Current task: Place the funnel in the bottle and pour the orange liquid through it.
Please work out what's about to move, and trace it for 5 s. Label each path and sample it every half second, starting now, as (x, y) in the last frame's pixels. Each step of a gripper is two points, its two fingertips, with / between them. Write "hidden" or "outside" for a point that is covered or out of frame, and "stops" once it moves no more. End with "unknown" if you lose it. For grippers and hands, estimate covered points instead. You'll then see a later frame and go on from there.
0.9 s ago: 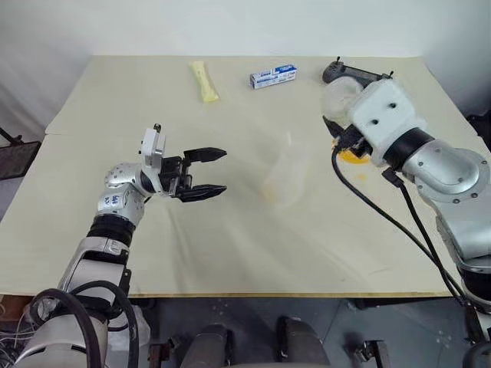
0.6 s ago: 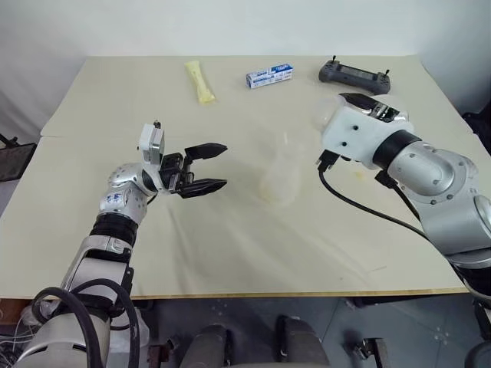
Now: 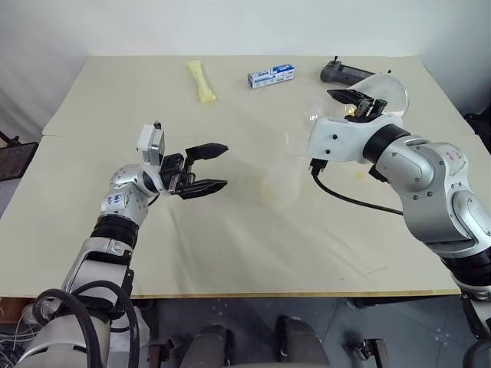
large clear conical flask: (359, 105) (354, 99) (349, 94) (349, 90) (350, 84) (350, 83) (348, 84) (347, 84) (347, 82) (353, 91) (394, 110)
right gripper: (325, 123)/(327, 90) (320, 125)/(318, 93) (316, 126)/(309, 95) (316, 125)/(308, 94) (317, 121)/(310, 90) (317, 123)/(308, 91) (315, 126)/(306, 94) (314, 129)/(303, 98) (314, 128)/(303, 97) (318, 121)/(313, 88) (363, 108)/(392, 93)

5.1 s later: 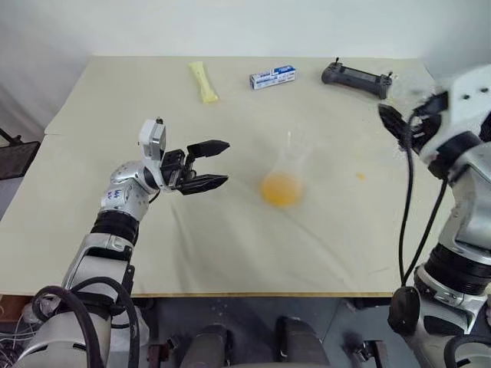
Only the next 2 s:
large clear conical flask: (408, 115) (389, 164) (394, 166) (397, 169) (401, 173)
left gripper: (230, 145)/(229, 177) (216, 156)/(215, 188) (217, 166)/(215, 195) (215, 170)/(216, 195) (210, 170)/(216, 195)
right gripper: (378, 104)/(419, 96) (387, 138)/(427, 127) (385, 143)/(439, 130) (383, 158)/(414, 135) (355, 225)/(373, 189)

